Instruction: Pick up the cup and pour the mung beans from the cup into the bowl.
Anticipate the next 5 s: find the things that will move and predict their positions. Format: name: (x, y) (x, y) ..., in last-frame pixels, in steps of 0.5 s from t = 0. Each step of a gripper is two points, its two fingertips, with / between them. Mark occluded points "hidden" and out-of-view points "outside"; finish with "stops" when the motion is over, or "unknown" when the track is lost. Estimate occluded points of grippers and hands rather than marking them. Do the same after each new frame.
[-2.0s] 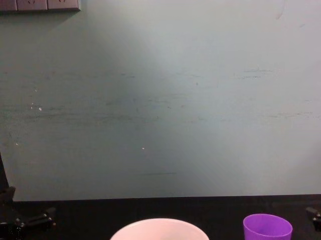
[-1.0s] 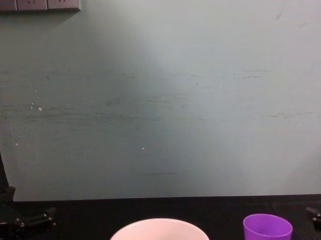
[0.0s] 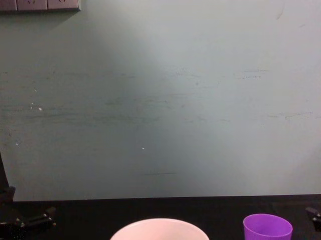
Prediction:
purple plastic cup: (267, 230) (267, 230) (267, 230) (267, 230) (267, 230) (264, 229) (259, 229) (257, 229) (256, 228) (259, 215) (274, 154)
right gripper: (308, 212)/(320, 197) (308, 212)/(320, 197) outside outside (271, 239)/(306, 236) (248, 239)/(283, 227) (237, 237)/(274, 222) (230, 232)/(268, 217) (230, 231)/(267, 217) (235, 212)/(270, 203) (246, 137)/(281, 136)

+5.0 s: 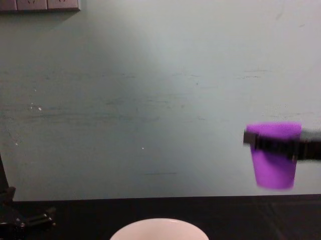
purple plastic cup: (274, 154) (283, 111) (286, 107) stops
right gripper: (246, 137)/(281, 136) (254, 93)/(288, 92) (256, 90)/(290, 89) stops

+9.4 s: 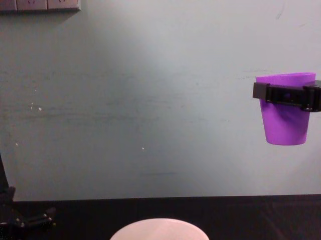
purple plastic cup: (285, 108) (285, 108) (285, 108) (285, 108) (285, 108) (285, 108) (267, 113) (249, 118) (229, 136) (212, 158) (204, 172)
right gripper: (255, 90)/(290, 89) (255, 90)/(290, 89) (255, 90)/(290, 89) (255, 90)/(290, 89) (255, 90)/(290, 89) (255, 90)/(290, 89) (238, 97)/(271, 93) (221, 105)/(252, 98) (202, 134)/(229, 115) (189, 171)/(202, 135) (188, 192)/(187, 150)

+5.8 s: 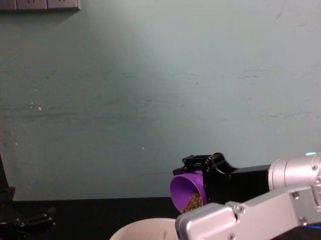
purple plastic cup: (200, 191) (198, 191) (198, 187) (199, 181) (213, 169) (240, 175) (264, 209) (263, 209) (263, 209) (272, 222) (274, 226)
mung beans: (194, 203) (188, 212) hidden hidden hidden hidden hidden hidden hidden hidden hidden
right gripper: (191, 212)/(175, 173) (197, 214)/(171, 176) (200, 212)/(169, 178) (202, 207)/(170, 173) (206, 192)/(191, 153) (218, 184)/(234, 149) (235, 200)/(271, 184) (235, 200)/(271, 183) (235, 200)/(270, 183) (248, 220)/(284, 202) (249, 226)/(286, 210)

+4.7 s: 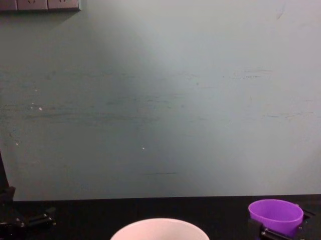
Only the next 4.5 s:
purple plastic cup: (275, 225) (273, 227) (270, 228) (263, 229) (262, 230) (264, 230) (266, 230) stops
right gripper: (250, 224)/(287, 206) (248, 227)/(285, 212) (245, 230)/(280, 216) (239, 230)/(274, 217) (234, 233)/(274, 218) (237, 223)/(274, 208) (259, 192)/(296, 181) (305, 176)/(317, 167) (320, 177)/(320, 168) (320, 177)/(320, 168)

